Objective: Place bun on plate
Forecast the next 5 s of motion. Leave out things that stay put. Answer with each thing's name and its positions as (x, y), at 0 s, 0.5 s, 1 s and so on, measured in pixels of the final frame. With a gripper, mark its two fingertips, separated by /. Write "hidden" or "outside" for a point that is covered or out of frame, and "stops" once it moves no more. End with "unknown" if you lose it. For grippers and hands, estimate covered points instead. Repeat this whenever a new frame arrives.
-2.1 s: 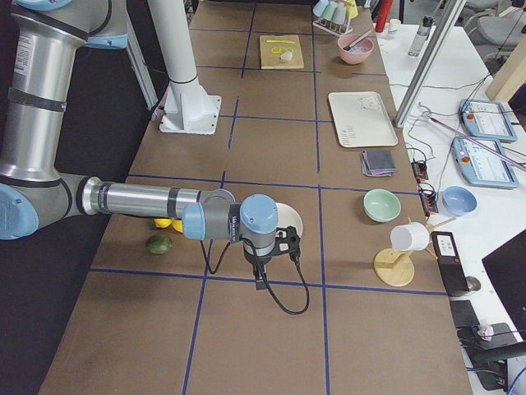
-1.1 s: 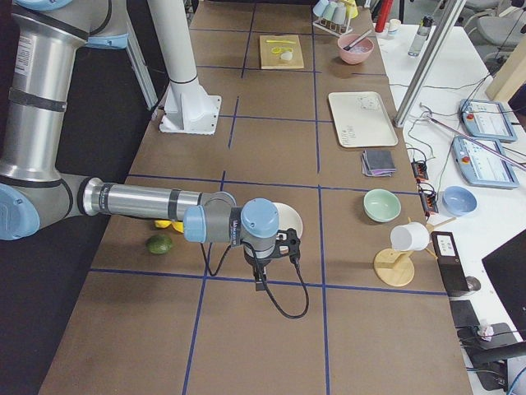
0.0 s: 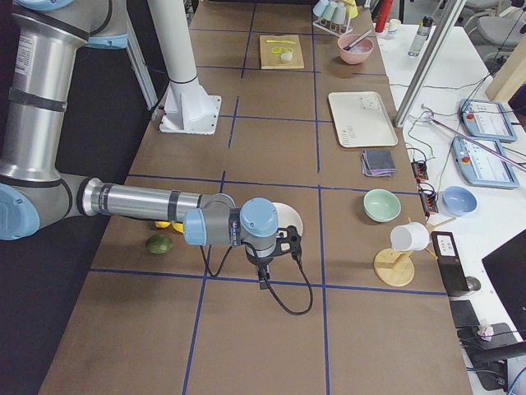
round cream plate: (278, 224) (278, 224) (278, 224) (278, 224) (277, 225) (277, 222) (280, 209) (283, 194) (282, 159) (281, 125) (280, 113)
robot's right gripper: (259, 254)/(264, 282) (266, 240)/(270, 266) (278, 230)/(278, 253) (280, 233)/(279, 255) (279, 238)/(278, 258) (276, 241)/(275, 257) (275, 246)/(275, 252) (281, 220)/(281, 221) (289, 146)/(289, 147) (278, 123)/(278, 124) (273, 127)/(273, 127)

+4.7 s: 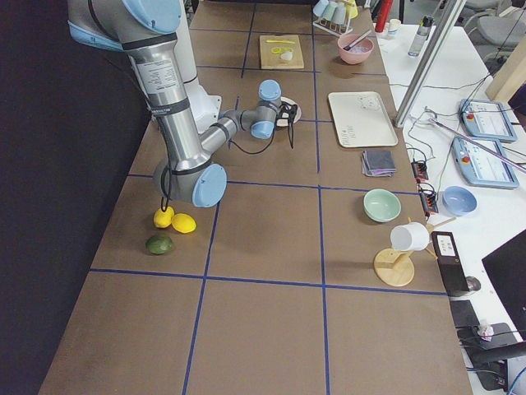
robot's left gripper: outside/(277, 1) outside/(277, 1) outside/(277, 1) outside/(280, 3) (285, 20)/(282, 25) (288, 36)/(284, 43) (287, 49)/(283, 56) (286, 51)/(282, 59) (286, 52)/(282, 60) (286, 54)/(283, 61) (286, 57)/(284, 61)
robot's right gripper: (276, 125)/(275, 126) (273, 127)/(272, 128) (275, 121)/(272, 130) (287, 120)/(279, 138) (289, 154)/(283, 174) (286, 195)/(285, 218) (284, 218)/(286, 244) (278, 226)/(281, 252) stops

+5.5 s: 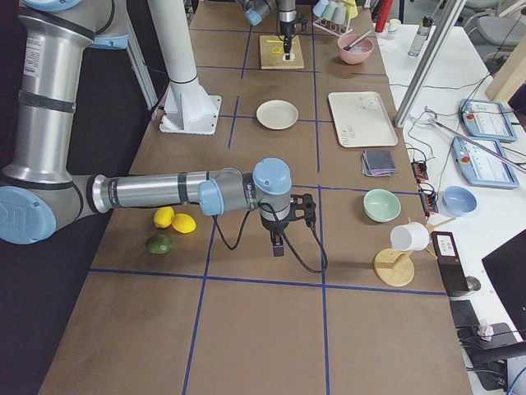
small white bun: (288, 57) (275, 83) (273, 102) (277, 111) stops
robot's left gripper: (287, 58)/(287, 59) (273, 84)/(273, 85) (272, 107)/(272, 108) (276, 113)/(277, 115) (275, 115)/(276, 117) (275, 112)/(277, 119) (275, 99)/(277, 109) (279, 68)/(278, 77) (290, 29)/(286, 37) outside/(300, 5) outside
robot's right gripper: (276, 225)/(278, 252) (272, 226)/(275, 252) (270, 226)/(273, 253) (269, 226)/(272, 253) (269, 225)/(272, 252) (270, 225)/(272, 252) (270, 224)/(272, 251) (272, 223)/(275, 250) (273, 222)/(276, 249) (274, 225)/(277, 252) (269, 238)/(274, 266)

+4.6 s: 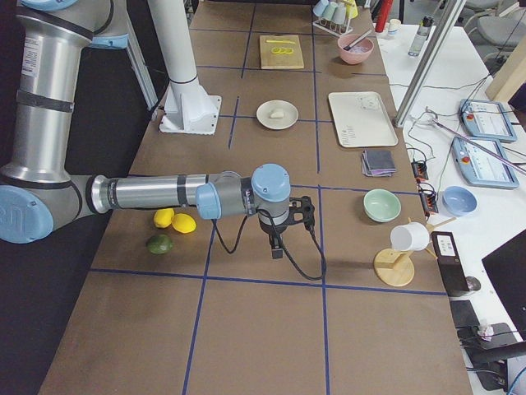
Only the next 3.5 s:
robot's left gripper: outside/(300, 3) outside outside stops
robot's right gripper: (273, 226)/(277, 253) (269, 238)/(275, 266) (271, 237)/(275, 266) (270, 239)/(275, 268) (270, 240)/(274, 268) (269, 241)/(273, 270) stops

